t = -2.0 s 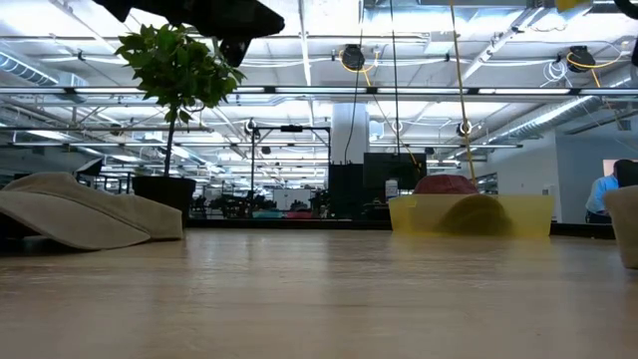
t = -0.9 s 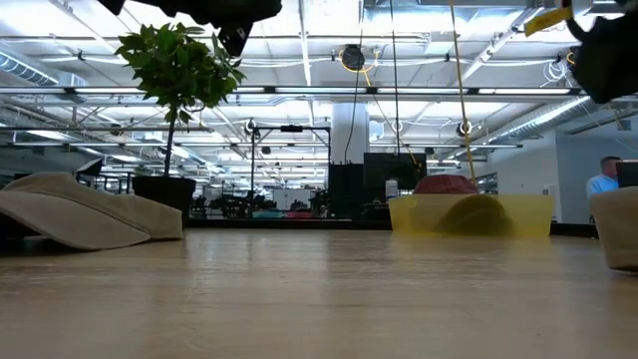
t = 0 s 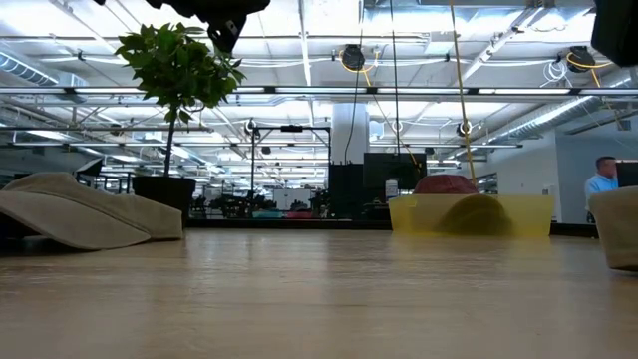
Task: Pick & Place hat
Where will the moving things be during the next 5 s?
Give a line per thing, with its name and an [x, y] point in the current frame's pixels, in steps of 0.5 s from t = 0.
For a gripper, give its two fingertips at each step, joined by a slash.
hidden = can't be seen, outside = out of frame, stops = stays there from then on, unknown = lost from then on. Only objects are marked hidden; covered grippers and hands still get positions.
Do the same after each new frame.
tan baseball cap: [620, 228] [631, 223] [613, 229] [580, 229] [561, 226] [558, 225] [550, 211] [539, 193] [528, 175] [502, 170] [473, 168]
robot's right gripper: outside outside outside [588, 224]/[574, 228] [535, 186]/[523, 192] [630, 132]/[591, 146] outside/[600, 197] [610, 196]/[593, 196] [559, 167]/[558, 167] [489, 119]/[489, 119] [473, 140]/[473, 140]

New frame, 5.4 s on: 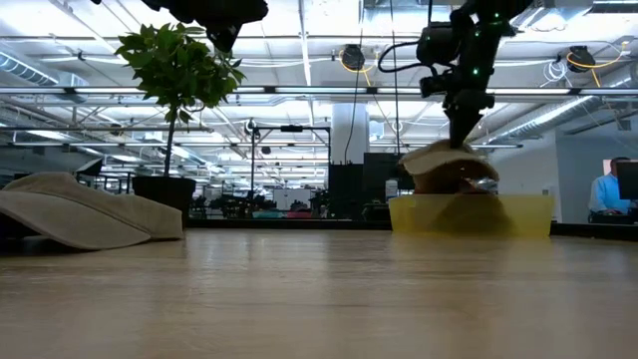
tan baseball cap: [449, 167] [452, 186] [453, 192] [454, 191] [454, 191] [455, 197] stops
robot's left gripper: [268, 12]/[267, 11] [265, 18]/[264, 17] [264, 20]/[264, 19] [265, 21]/[264, 20] [264, 26]/[263, 25] [264, 30]/[263, 29] [264, 34]/[264, 34] stops
robot's right gripper: [456, 146]/[456, 146] [471, 174]/[471, 174] [457, 173]/[455, 169] [437, 148]/[440, 143] [441, 158]/[446, 158] [462, 204]/[463, 204] [452, 159]/[452, 159] [439, 138]/[439, 139] [433, 131]/[433, 131] stops

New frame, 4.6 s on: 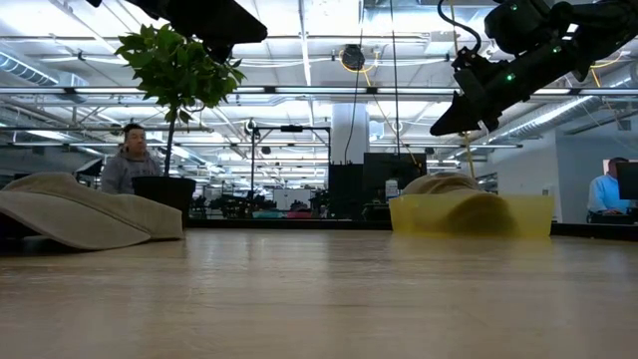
robot's left gripper: [268, 35]/[267, 34] [267, 35]/[267, 34] [267, 35]/[267, 34] [266, 37]/[266, 36] [257, 30]/[257, 29] [255, 27]/[254, 26] [245, 25]/[244, 24] [227, 12]/[226, 11] [239, 20]/[239, 18] [197, 63]/[197, 62] [60, 131]/[46, 118]

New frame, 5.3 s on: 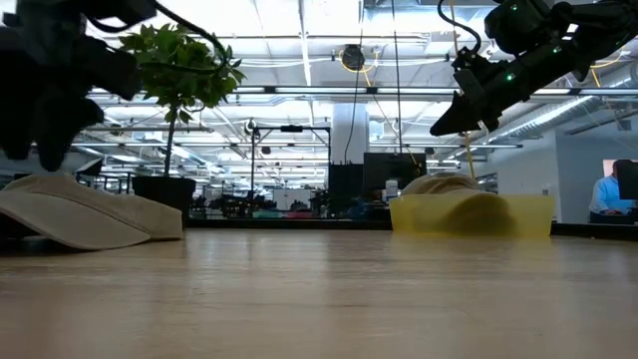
tan baseball cap: [78, 212] [80, 213] [84, 213] [84, 213] [84, 213] [84, 213] [84, 213] [84, 213] [90, 215] [95, 216] [153, 192]
robot's left gripper: [46, 171]/[12, 161] [72, 182]/[48, 180] [69, 182]/[46, 179] [74, 182]/[48, 179] [60, 182]/[35, 176] [63, 182]/[37, 177] [64, 182]/[38, 177] [65, 182]/[37, 177] [67, 196]/[42, 195] [72, 201]/[60, 199] [128, 168]/[128, 168]

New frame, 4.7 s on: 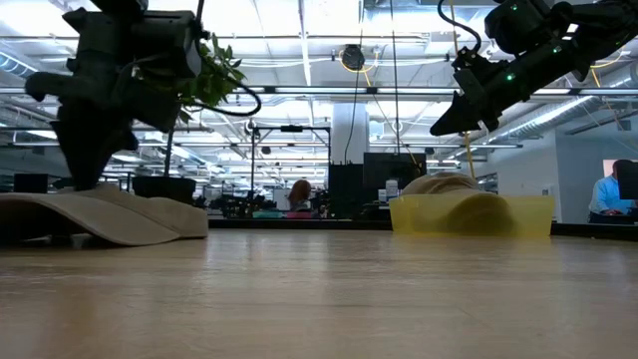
tan baseball cap: [98, 216] [190, 175] [285, 169] [389, 163] [405, 199] [411, 215] stops
robot's left gripper: [81, 194]/[80, 194] [163, 148]/[163, 148] [279, 130]/[279, 130] [371, 120]/[371, 120] [393, 150]/[393, 149] [393, 148]/[396, 142] [390, 123]/[394, 115] [369, 131]/[369, 128] [344, 75]/[344, 73] [331, 54]/[331, 52] [326, 57]/[326, 55]

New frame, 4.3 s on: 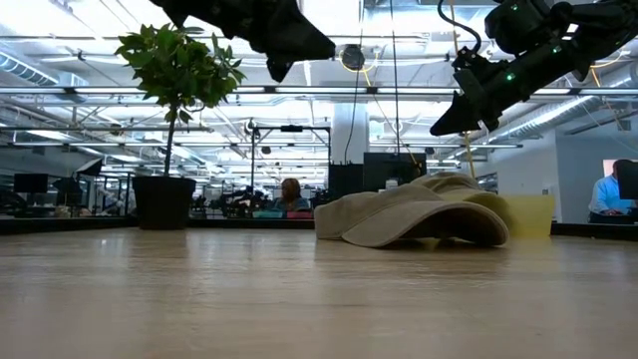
tan baseball cap: [411, 215] [411, 215] [411, 215] [411, 215] [411, 215] [411, 215] [412, 216] [407, 197] [426, 130] [462, 148] [452, 174]
robot's left gripper: [333, 52]/[333, 50] [330, 54]/[330, 52] [324, 56]/[324, 54] [316, 68]/[316, 66] [307, 62]/[306, 60] stops
robot's right gripper: [433, 131]/[433, 131] [433, 131]/[433, 131] [428, 123]/[428, 123] [416, 66]/[415, 67] [419, 136]/[409, 147] [415, 179]/[407, 182] [415, 193]/[409, 195] [416, 190]/[416, 190] [428, 101]/[428, 101] [467, 124]/[467, 124] [458, 154]/[458, 154]

